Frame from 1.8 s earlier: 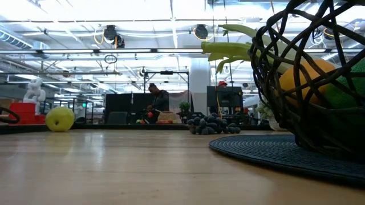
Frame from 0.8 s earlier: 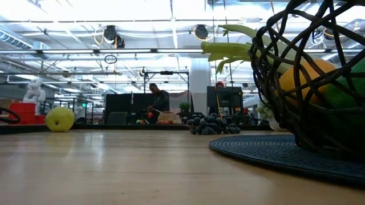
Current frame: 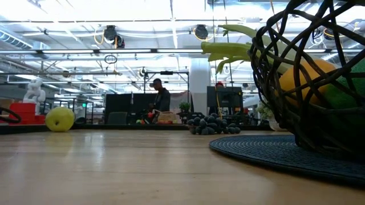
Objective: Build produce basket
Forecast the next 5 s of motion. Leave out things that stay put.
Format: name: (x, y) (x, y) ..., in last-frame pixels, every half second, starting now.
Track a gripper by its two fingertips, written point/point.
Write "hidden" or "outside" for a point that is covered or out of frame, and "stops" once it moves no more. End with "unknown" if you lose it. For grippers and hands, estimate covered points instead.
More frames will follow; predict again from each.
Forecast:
purple eggplant: hidden hidden (346, 26) (350, 33) (351, 38) (349, 38) (348, 38) (344, 46) (341, 50) stops
robot's left gripper: outside outside outside outside outside outside outside outside (121, 30)/(126, 32) (81, 63)/(89, 69) (68, 70)/(82, 80)
robot's right gripper: outside outside (353, 22)/(346, 35) outside/(363, 55) outside/(359, 38) (357, 38)/(354, 43) outside (351, 41)/(351, 42) outside/(364, 18) outside outside

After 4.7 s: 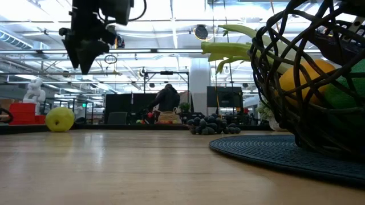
robot's left gripper: (76, 68)/(85, 75) (62, 75)/(77, 85) (54, 95)/(70, 107) (56, 102)/(73, 113) (56, 109)/(74, 120) (58, 110)/(72, 119) (69, 109)/(80, 116) (107, 65)/(117, 57) outside outside outside

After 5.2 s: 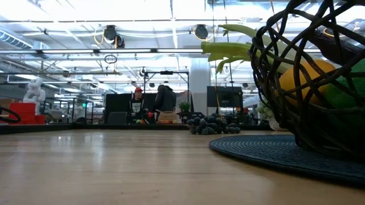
green apple: hidden hidden hidden (145, 114) (99, 117) (51, 119) (39, 119) (39, 119) (42, 116) (44, 111) hidden
purple eggplant: (341, 50) (341, 50) (341, 50) (343, 60) (344, 66) stops
robot's left gripper: outside outside outside outside (138, 19)/(138, 10) (77, 89)/(82, 100) (64, 92)/(70, 100) (41, 99)/(52, 110) (38, 112)/(52, 124) (65, 95)/(75, 98) outside

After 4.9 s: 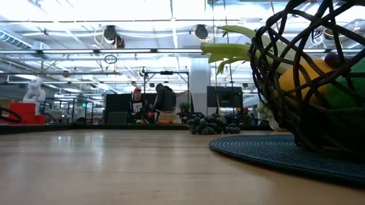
robot's left gripper: outside outside outside outside outside outside outside outside (183, 1)/outside (175, 32)/(187, 22) (174, 63)/(183, 61)

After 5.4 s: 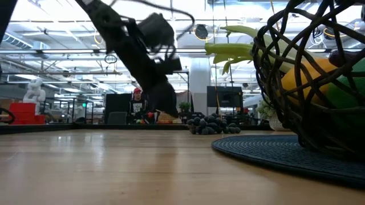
bunch of dark grapes: (212, 125) (212, 125) (212, 125) (212, 125) (212, 125) (212, 125) (206, 118) (188, 81) (191, 49) (190, 28) (182, 26)
robot's left gripper: (172, 106)/(178, 115) (179, 122)/(185, 130) (184, 124)/(188, 128) (186, 123)/(190, 126) (188, 131)/(193, 135) (188, 134)/(190, 136) (185, 118)/(185, 118) (185, 61)/(185, 61) (187, 28)/(187, 28) (190, 0)/(190, 0) outside
robot's right gripper: outside outside/(286, 0) outside/(285, 6) outside outside outside outside outside outside outside outside

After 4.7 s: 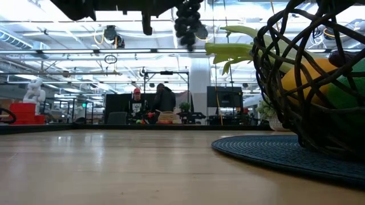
bunch of dark grapes: (188, 20) (182, 26) (185, 27) (185, 22) (196, 6) (269, 3) (320, 7) (361, 13) (362, 22) (362, 28) (362, 28)

